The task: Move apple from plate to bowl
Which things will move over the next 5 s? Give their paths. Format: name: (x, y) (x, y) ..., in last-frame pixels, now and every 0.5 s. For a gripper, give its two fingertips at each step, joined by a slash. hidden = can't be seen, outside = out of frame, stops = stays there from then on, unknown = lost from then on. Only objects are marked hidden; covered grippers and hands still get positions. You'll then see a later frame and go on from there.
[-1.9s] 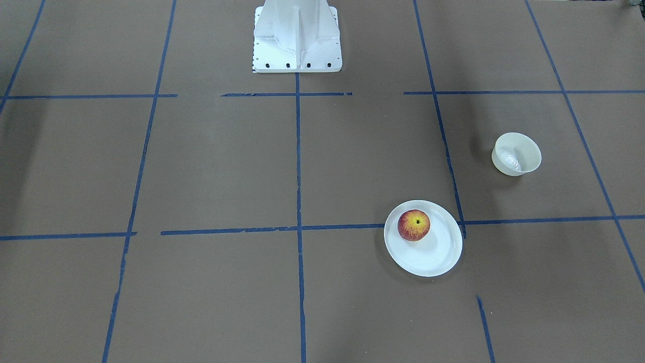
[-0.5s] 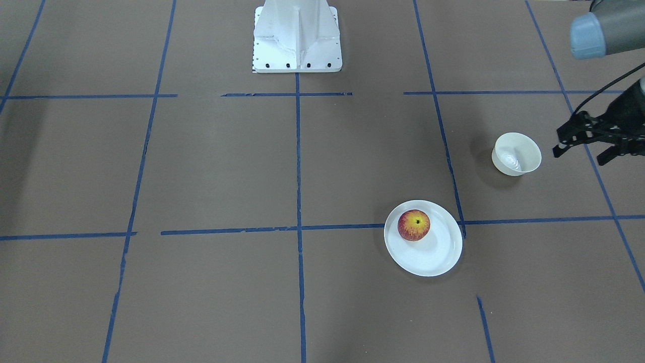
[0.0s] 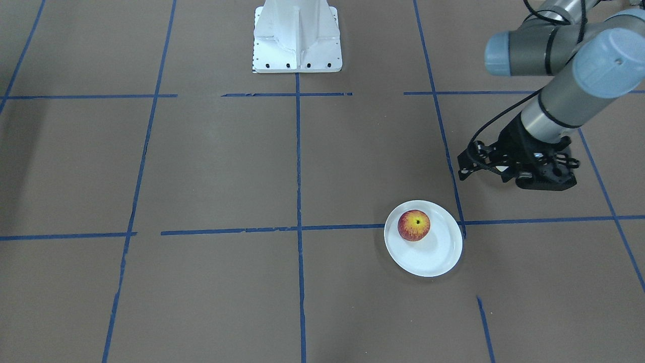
red-yellow apple: (413, 225) (413, 225) (413, 225) (413, 225) (413, 225) (420, 224) (443, 214) (480, 184) (517, 153) (531, 143) (530, 146)
robot's left gripper: (499, 179)/(460, 177) (451, 197)/(413, 201) (435, 213)/(399, 217) (432, 218)/(397, 223) (431, 221)/(397, 225) (426, 224)/(400, 227) (458, 207)/(429, 209) (506, 161)/(478, 162) (537, 143)/(512, 143) (539, 151)/(514, 151) (537, 155)/(512, 155)

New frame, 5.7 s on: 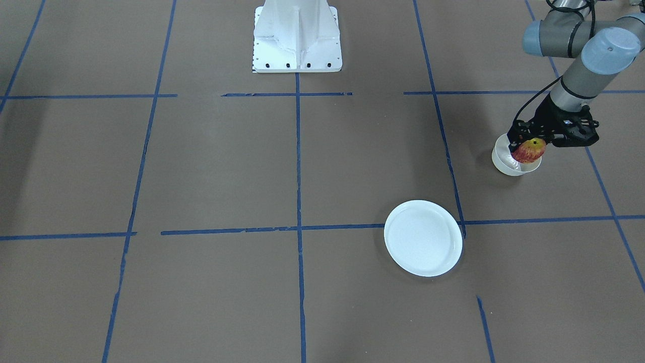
red-yellow apple: (528, 149) (518, 154) stops
robot's left gripper: (537, 150)/(513, 151) (541, 148)/(510, 149) (535, 143)/(502, 142) (598, 151)/(558, 145) outside outside outside outside stops

